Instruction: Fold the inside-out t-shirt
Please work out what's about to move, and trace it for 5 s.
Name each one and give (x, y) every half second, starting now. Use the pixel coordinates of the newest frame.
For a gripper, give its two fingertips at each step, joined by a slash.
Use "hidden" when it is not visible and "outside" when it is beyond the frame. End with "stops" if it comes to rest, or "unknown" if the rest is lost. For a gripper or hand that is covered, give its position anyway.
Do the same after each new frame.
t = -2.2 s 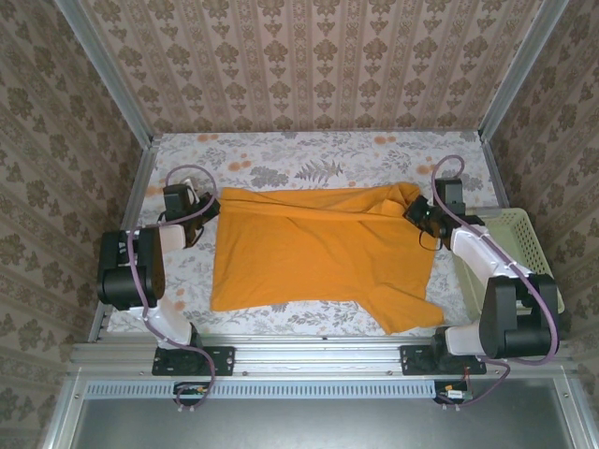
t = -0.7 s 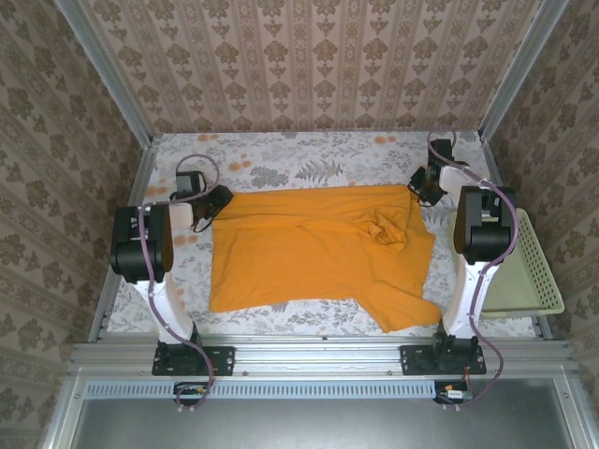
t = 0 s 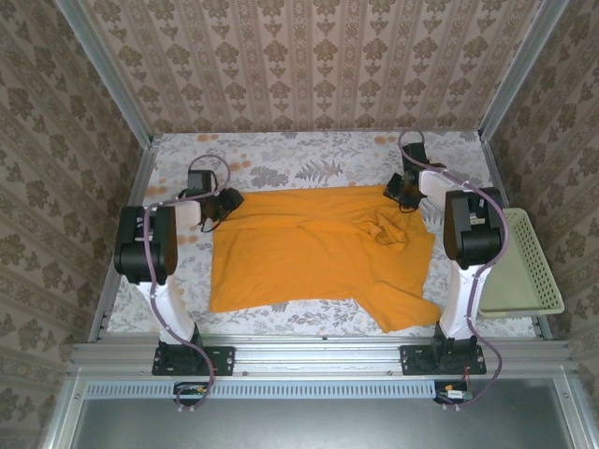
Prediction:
orange t-shirt: (328, 251) (324, 239) stops
robot's left gripper: (233, 206)/(240, 200) (232, 190)/(239, 183) (221, 208)/(231, 199) (222, 222)/(232, 214) stops
robot's right gripper: (390, 195)/(399, 200) (394, 179)/(402, 184) (376, 200)/(387, 204) (370, 222)/(379, 225) (371, 226)/(371, 226) (367, 241)/(368, 241) (388, 228)/(397, 230) (395, 229)/(402, 231) (397, 223)/(400, 224) (398, 231)/(399, 231) (413, 246)/(414, 247)

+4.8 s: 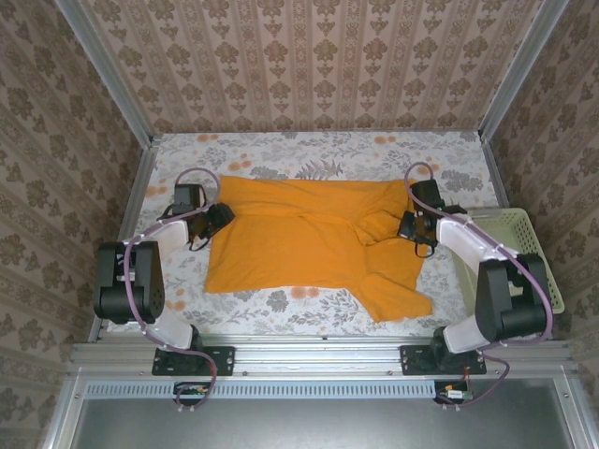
robot's right gripper: (411, 232)/(412, 233) (412, 256)/(421, 260) (381, 232)/(392, 235) (365, 240)/(377, 245) (366, 237)/(370, 238) (352, 250)/(359, 250) (361, 241)/(371, 243) (350, 240)/(357, 240) (342, 243)/(346, 242) (354, 239)/(364, 239) (358, 243)/(359, 243)

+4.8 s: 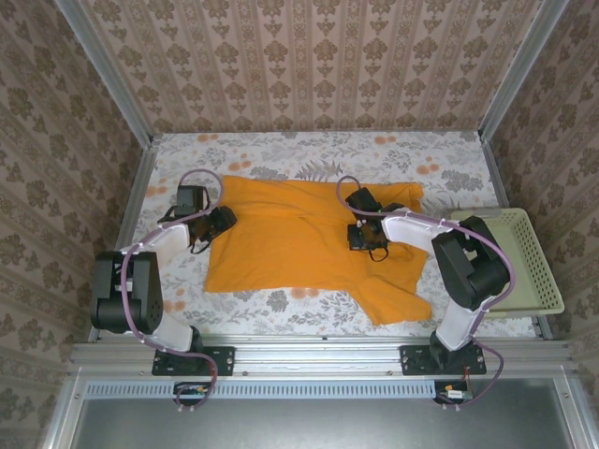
orange t-shirt: (324, 241) (324, 241) (324, 241) (324, 241) (323, 242) (322, 242) (322, 242) (322, 242) (319, 240) (315, 237) (311, 235)
robot's left gripper: (221, 227)/(232, 219) (225, 228)/(238, 221) (213, 281)/(230, 274) (204, 294)/(221, 282) (205, 292)/(214, 285) (206, 290)/(211, 287) (207, 289)/(210, 287) (217, 275)/(219, 274) (213, 274)/(214, 274) (206, 270)/(206, 269) (194, 271)/(194, 271)
robot's right gripper: (357, 243)/(361, 243) (351, 247)/(355, 246) (385, 278)/(397, 280) (387, 286)/(405, 290) (383, 310)/(403, 313) (367, 322)/(387, 321) (369, 323)/(376, 322) (370, 307)/(381, 305) (390, 310)/(408, 310) (371, 304)/(388, 305) (347, 284)/(363, 283)

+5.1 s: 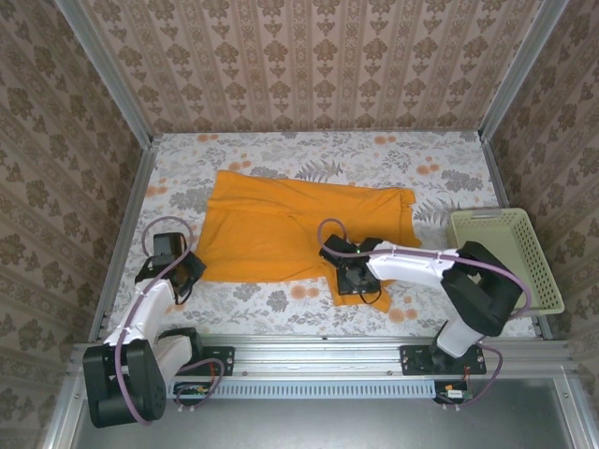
orange t-shirt: (311, 235) (311, 235) (311, 235) (314, 238) (315, 233) (313, 219) (309, 214) (309, 213) stops
robot's left gripper: (194, 271)/(195, 271) (197, 270)/(197, 270) (199, 270)/(199, 269) (206, 269)/(206, 269) (204, 257)/(204, 257) (206, 207)/(206, 206) (210, 198)/(210, 198) (200, 201)/(211, 191) (232, 201)/(243, 194) (217, 201)/(230, 192) (227, 192)/(243, 183)
robot's right gripper: (347, 287)/(364, 286) (376, 306)/(395, 308) (379, 304)/(389, 307) (402, 298)/(403, 298) (410, 275)/(411, 275) (411, 212)/(412, 212) (402, 191)/(403, 191) (394, 184)/(412, 191) (357, 204)/(375, 208) (380, 204)/(399, 211) (385, 191)/(414, 202)

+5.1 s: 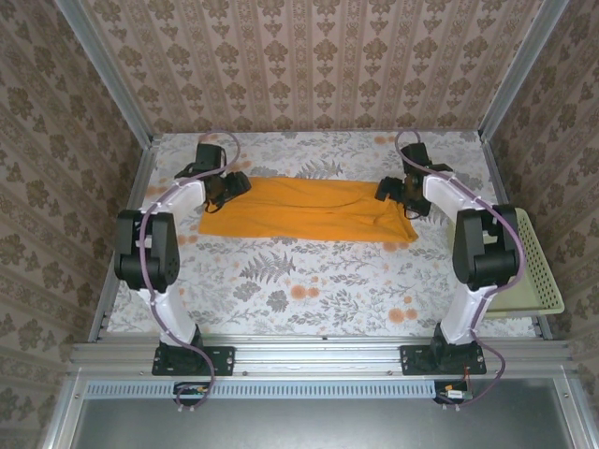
orange t-shirt: (308, 209) (307, 209) (304, 210) (301, 212) (302, 220) (314, 227) (318, 231) (313, 238) (307, 245) (304, 248) (302, 246)
robot's left gripper: (229, 195)/(245, 187) (224, 207)/(238, 197) (218, 213)/(231, 201) (218, 214)/(230, 202) (217, 218)/(230, 207) (220, 235)/(235, 224) (221, 241)/(232, 234) (248, 242)/(252, 240) (264, 261)/(268, 259) (263, 262)/(267, 260) (243, 265)/(251, 261)
robot's right gripper: (384, 197)/(413, 208) (374, 207)/(402, 215) (364, 210)/(387, 215) (374, 211)/(398, 216) (377, 214)/(377, 214) (398, 213)/(399, 213) (364, 190)/(366, 190) (323, 204)/(324, 204) (289, 223)/(290, 223) (281, 242)/(282, 242) (278, 233)/(292, 231)

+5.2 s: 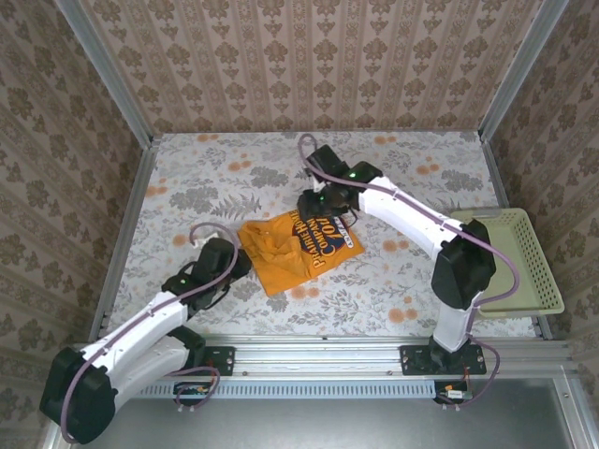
orange t-shirt: (300, 245) (300, 247) (300, 247) (304, 248) (305, 251) (308, 253) (310, 254) (310, 253) (310, 253) (310, 253) (311, 260)
robot's left gripper: (235, 262)/(244, 257) (229, 252)/(239, 246) (250, 255)/(258, 252) (262, 221)/(265, 220) (244, 203)/(259, 199) (249, 260)/(261, 255) (271, 222)/(278, 219) (258, 221)/(270, 216) (270, 227)/(281, 222) (274, 225)/(283, 222) (284, 223)/(286, 223)
robot's right gripper: (303, 213)/(318, 211) (283, 265)/(298, 259) (320, 212)/(338, 210) (346, 252)/(361, 252) (354, 231)/(375, 234) (348, 241)/(363, 242) (339, 282)/(356, 282) (348, 222)/(367, 226) (338, 225)/(356, 228) (343, 226)/(351, 227) (335, 227)/(335, 227)

